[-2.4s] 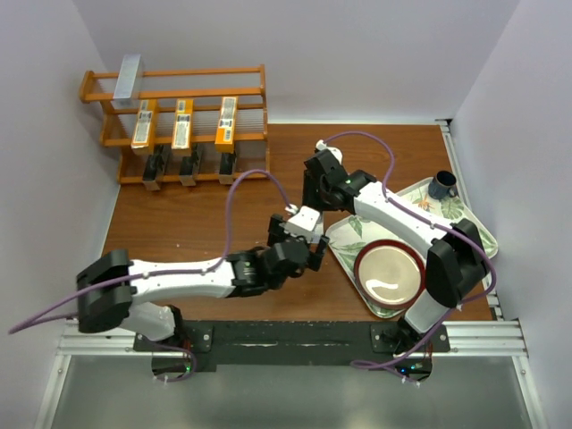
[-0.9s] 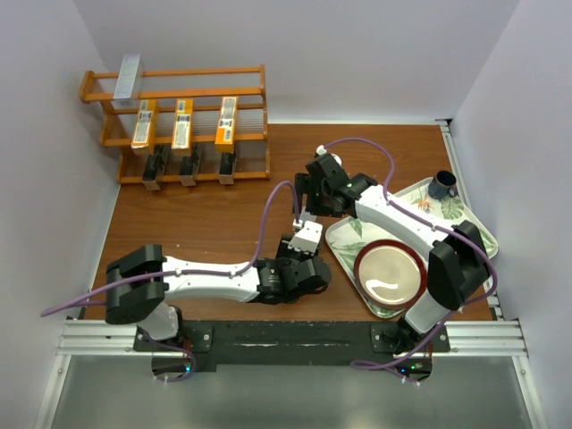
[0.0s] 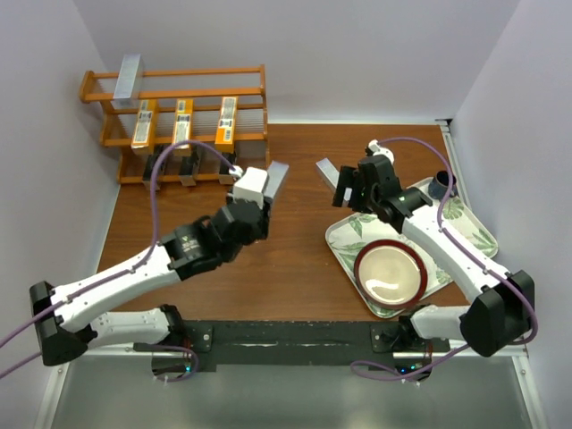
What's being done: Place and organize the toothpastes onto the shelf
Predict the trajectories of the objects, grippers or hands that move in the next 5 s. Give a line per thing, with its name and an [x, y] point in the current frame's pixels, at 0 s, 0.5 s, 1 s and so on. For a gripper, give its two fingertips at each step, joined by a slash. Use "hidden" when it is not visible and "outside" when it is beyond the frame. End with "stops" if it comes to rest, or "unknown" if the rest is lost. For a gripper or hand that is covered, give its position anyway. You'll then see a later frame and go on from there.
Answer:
silver toothpaste box: [270, 191] [210, 96] [179, 76] [164, 71] [166, 78] [166, 79] [166, 79] [167, 103] [173, 187] [175, 247] [174, 282]
orange toothpaste box: [182, 127] [182, 127] [182, 127] [182, 127] [182, 127] [182, 127] [182, 127] [183, 136] [185, 171] [187, 200] [189, 219]
robot's left gripper: [253, 209]/[269, 214] [195, 121]/[214, 123] [157, 95]/[175, 95] [154, 88]/[171, 88] [156, 95]/[172, 96] [156, 96]/[172, 97] [156, 97]/[172, 98] [155, 100]/[172, 100] [152, 101]/[175, 101] [147, 112]/[177, 110] [163, 207]/[193, 203]
robot's right gripper: [335, 197]/[365, 202] [335, 208]/[365, 210] [327, 212]/[355, 211] [322, 213]/[350, 210] [320, 214]/[348, 211] [319, 214]/[346, 211] [320, 215]/[346, 211] [319, 215]/[346, 212] [319, 215]/[346, 212] [318, 216]/[344, 212] [314, 217]/[339, 212]

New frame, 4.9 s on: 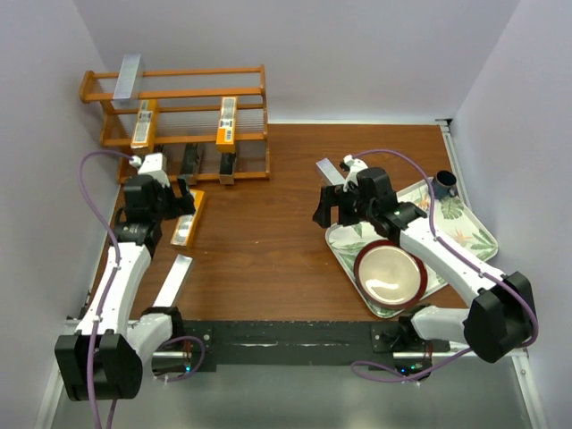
orange toothpaste box: [189, 219] [189, 219] [189, 219] [190, 219] [191, 216] [186, 190] [179, 156] [183, 130] [185, 123] stops
robot's left gripper: [162, 202]/[192, 198] [166, 224]/[195, 220] [170, 225]/[197, 224] [176, 227]/[196, 228] [182, 224]/[197, 226] [175, 212]/[191, 213] [168, 159]/[185, 159] [174, 135]/[190, 135] [178, 127]/[193, 127] [175, 122]/[194, 122] [167, 121]/[195, 121]

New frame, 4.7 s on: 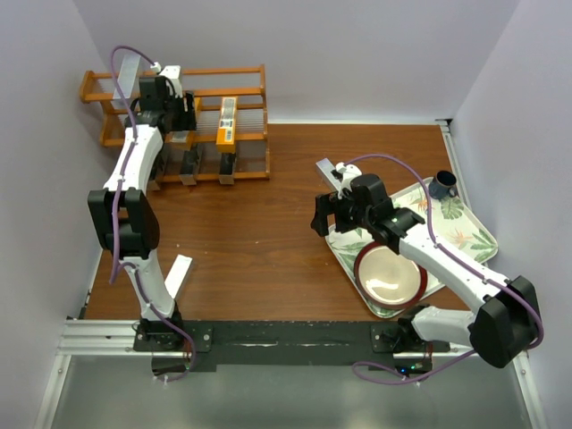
robot's left gripper: [174, 122]/[195, 122] [159, 125]/[191, 125] [166, 207]/[197, 210] [167, 215]/[198, 222] [157, 190]/[191, 192] [170, 229]/[201, 227] [166, 258]/[189, 236] [160, 260]/[187, 243] [169, 266]/[196, 252] [212, 257]/[238, 245] [200, 269]/[217, 244]
robot's right gripper: [312, 224]/[338, 215] [312, 225]/[338, 216] [312, 225]/[337, 216] [305, 228]/[329, 218] [263, 258]/[275, 235] [263, 260]/[274, 235] [273, 267]/[285, 241] [275, 265]/[287, 239] stops

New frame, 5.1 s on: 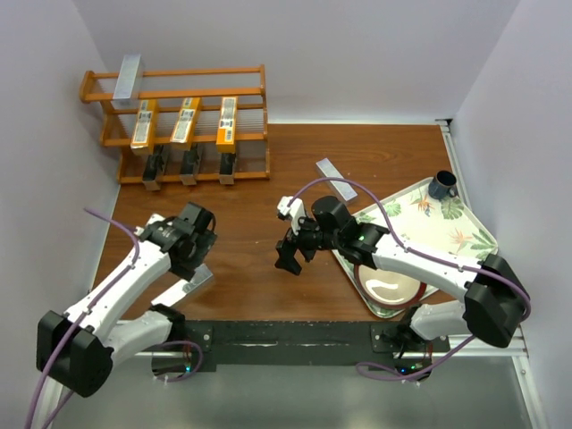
silver toothpaste box: [183, 287] [183, 287] [183, 287] [181, 288] [199, 287] [242, 242] [260, 205] [265, 189] [263, 192] stops
robot's left gripper: [193, 270]/[209, 244] [153, 226]/[179, 204] [137, 202]/[170, 188] [133, 202]/[165, 187] [141, 197]/[174, 186] [163, 185]/[196, 181] [210, 195]/[233, 198] [235, 198]/[253, 202] [239, 196]/[256, 198] [248, 194]/[263, 193] [256, 191]/[261, 190]
robot's right gripper: [275, 264]/[288, 238] [249, 282]/[250, 253] [211, 292]/[205, 264] [195, 297]/[188, 273] [213, 292]/[211, 279] [253, 255]/[260, 248] [260, 216]/[265, 217] [263, 198]/[265, 200] [262, 202]/[263, 203] [259, 208]/[261, 210] [259, 207]/[260, 209]

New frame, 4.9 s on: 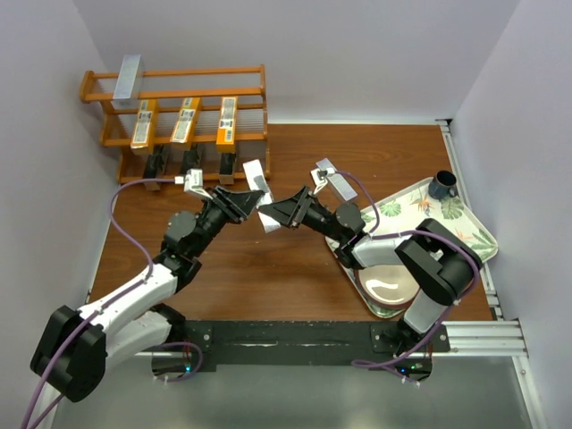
silver toothpaste box: [261, 196] [256, 184] [246, 195] [256, 205] [261, 208] [266, 208] [269, 200] [271, 193] [271, 194] [271, 194] [264, 191]
robot's left gripper: [256, 191]/[261, 191] [248, 178]/[256, 178] [241, 185]/[251, 189] [255, 196]/[263, 202] [262, 199]/[271, 207] [236, 189]/[264, 206] [237, 208]/[262, 226] [245, 205]/[266, 223] [250, 203]/[266, 218] [255, 205]/[266, 216] [249, 204]/[261, 214]
robot's right gripper: [259, 207]/[260, 209] [261, 208]/[263, 212] [272, 190]/[280, 189] [262, 185]/[281, 191] [260, 190]/[273, 195] [267, 193]/[274, 196] [277, 183]/[282, 188] [279, 175]/[283, 181] [279, 177]/[283, 183] [279, 178]/[282, 184] [277, 176]/[287, 191]

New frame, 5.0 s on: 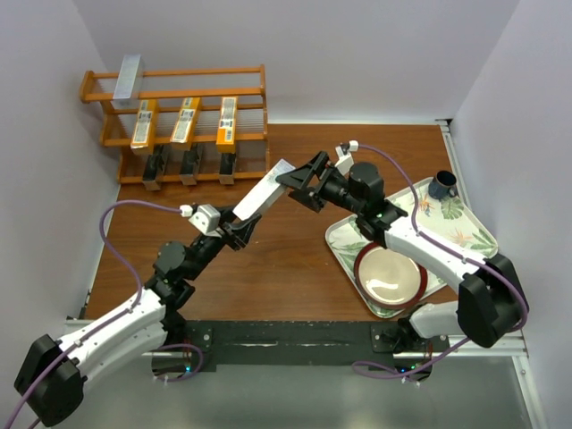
silver toothpaste box: [264, 190] [242, 161] [203, 100] [170, 76] stops
robot's left gripper: [247, 204]/[260, 213] [231, 180]/[246, 185] [189, 119]/[206, 120] [160, 89]/[177, 87] [165, 96]/[180, 94] [161, 91]/[176, 89] [163, 90]/[179, 89] [164, 90]/[181, 89] [161, 89]/[186, 88] [137, 65]/[175, 65] [150, 132]/[187, 135]
robot's right gripper: [279, 177]/[290, 192] [318, 174]/[339, 179] [327, 186]/[354, 183] [325, 193]/[353, 186] [323, 195]/[351, 186] [322, 195]/[350, 186] [321, 196]/[349, 186] [321, 197]/[349, 187] [321, 197]/[349, 188] [322, 197]/[350, 188] [306, 181]/[335, 174]

